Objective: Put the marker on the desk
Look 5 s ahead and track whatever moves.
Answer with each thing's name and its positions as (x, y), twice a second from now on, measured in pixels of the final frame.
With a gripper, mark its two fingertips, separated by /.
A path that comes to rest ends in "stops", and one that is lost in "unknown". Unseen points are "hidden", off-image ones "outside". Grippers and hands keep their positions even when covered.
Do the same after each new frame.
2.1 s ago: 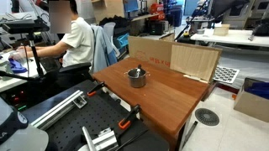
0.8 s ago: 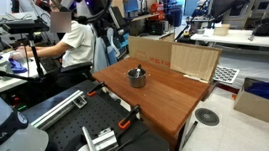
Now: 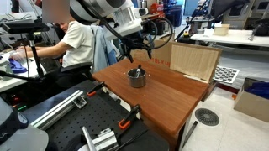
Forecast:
black and white marker: (138, 73) (138, 73) (138, 73) (138, 73) (138, 73) (137, 73) (138, 73) (138, 73) (137, 73) (135, 72) (133, 70)
gripper: (150, 58)/(133, 62) (151, 60)/(134, 63) (149, 61)/(133, 64) (140, 67)/(125, 69) (142, 66)/(126, 67) (144, 67)/(129, 67) (142, 69)/(136, 68) (141, 69)/(138, 69) (141, 68)/(138, 68) (137, 67)/(134, 67) (134, 65)/(131, 65)

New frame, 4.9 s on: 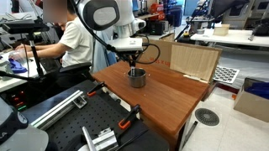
black and white marker: (133, 71) (133, 64) (141, 52) (147, 69) (158, 77) (164, 80) (161, 85) (163, 87) stops
gripper: (134, 66)/(131, 66) (134, 56)/(130, 56) (142, 42)/(139, 43) (152, 58)/(148, 57) (165, 67)/(160, 66) (171, 75)/(167, 73) (168, 79)/(164, 77) (167, 84)/(164, 82) (173, 84)/(165, 79) (178, 79)/(163, 70) (174, 69)/(158, 61)

